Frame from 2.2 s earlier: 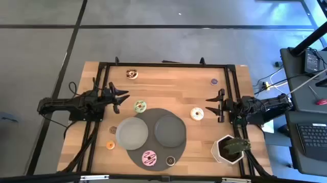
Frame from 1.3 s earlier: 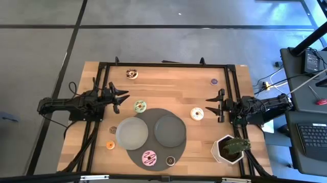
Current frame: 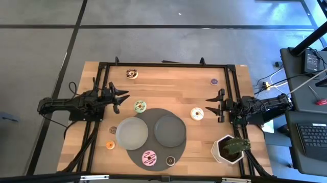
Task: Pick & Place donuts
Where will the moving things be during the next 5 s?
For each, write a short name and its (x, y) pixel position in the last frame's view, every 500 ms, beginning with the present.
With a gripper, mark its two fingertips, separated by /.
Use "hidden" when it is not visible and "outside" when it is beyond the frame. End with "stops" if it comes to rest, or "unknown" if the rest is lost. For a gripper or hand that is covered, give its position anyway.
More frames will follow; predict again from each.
white sprinkled donut: (197, 114) (197, 114) (197, 114) (197, 114) (197, 114) (197, 114) (197, 114) (197, 114) (197, 114) (197, 114) (185, 118)
robot's right gripper: (205, 107)/(206, 100) (205, 107)/(206, 100) (205, 107)/(206, 100) (205, 107)/(206, 100) (206, 107)/(205, 101) (206, 108)/(205, 101) (204, 108)/(205, 100) (197, 109)/(200, 103) (198, 112)/(201, 107) (199, 111)/(200, 109) (185, 107)/(186, 106)

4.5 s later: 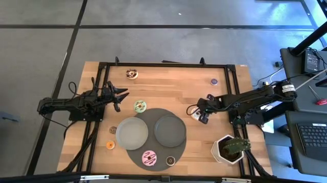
white sprinkled donut: (197, 114) (185, 118) (173, 122) stops
robot's left gripper: (128, 90)/(129, 93) (128, 90)/(129, 93) (128, 90)/(129, 93) (128, 90)/(129, 93) (128, 89)/(129, 93) (128, 89)/(129, 93) (128, 89)/(129, 93) (128, 89)/(129, 93) (126, 86)/(128, 91) (129, 91)/(130, 97) (120, 98)/(123, 103)
robot's right gripper: (199, 111)/(200, 109) (185, 107)/(186, 106) (172, 119)/(172, 117) (172, 120)/(172, 118) (173, 121)/(173, 117) (172, 120)/(172, 116) (173, 120)/(173, 116) (185, 107)/(186, 103) (188, 95)/(189, 92) (184, 91)/(185, 86) (184, 95)/(185, 91)

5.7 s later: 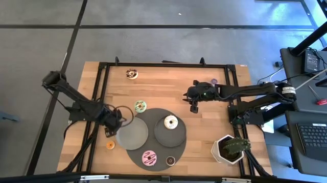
robot's left gripper: (110, 121)/(112, 128) (112, 124)/(114, 131) (113, 126)/(114, 131) (113, 127)/(113, 129) (110, 128)/(110, 128) (125, 128)/(125, 128) (130, 128)/(130, 128) (131, 129)/(131, 129) (133, 130)/(133, 130) (132, 129)/(133, 131) (118, 136)/(120, 139)

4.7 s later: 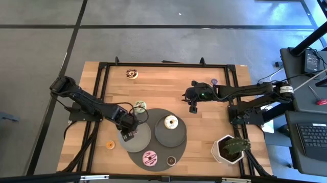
small orange donut: (110, 145) hidden hidden hidden hidden hidden (133, 137) hidden hidden hidden hidden
robot's left gripper: (125, 130)/(127, 133) (113, 140)/(115, 142) (110, 143)/(113, 145) (108, 142)/(111, 144) (108, 142)/(110, 144) (108, 144)/(108, 144) (130, 136)/(130, 136) (130, 137)/(130, 137) (130, 137)/(130, 138) (129, 137)/(130, 138) (133, 127)/(135, 129)

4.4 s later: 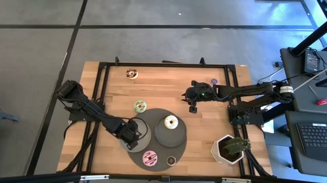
green striped donut: (140, 106) hidden hidden hidden hidden hidden hidden hidden (162, 129) (164, 134) (164, 134)
robot's left gripper: (129, 137)/(130, 138) (131, 132)/(133, 134) (144, 109)/(146, 112) (142, 104)/(145, 106) (141, 106)/(144, 109) (142, 107)/(144, 109) (143, 108)/(143, 108) (157, 115)/(157, 115) (164, 132)/(164, 132) (165, 136)/(165, 136) (165, 135)/(165, 135)

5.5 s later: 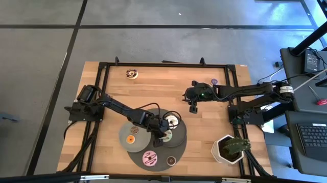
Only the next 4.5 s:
pink striped donut: (150, 158) (150, 158) (150, 158) (150, 158) (150, 158) (150, 158) (169, 146) (178, 133) stops
robot's left gripper: (165, 135)/(165, 136) (160, 136)/(160, 139) (155, 148)/(153, 155) (154, 151)/(151, 158) (154, 151)/(152, 156) (153, 154)/(153, 154) (171, 140)/(171, 140) (178, 128)/(178, 128) stops
robot's right gripper: (182, 100)/(183, 96) (182, 100)/(183, 96) (182, 100)/(182, 95) (182, 100)/(182, 95) (182, 100)/(183, 96) (182, 100)/(183, 96) (182, 98)/(183, 94) (187, 91)/(188, 87) stops

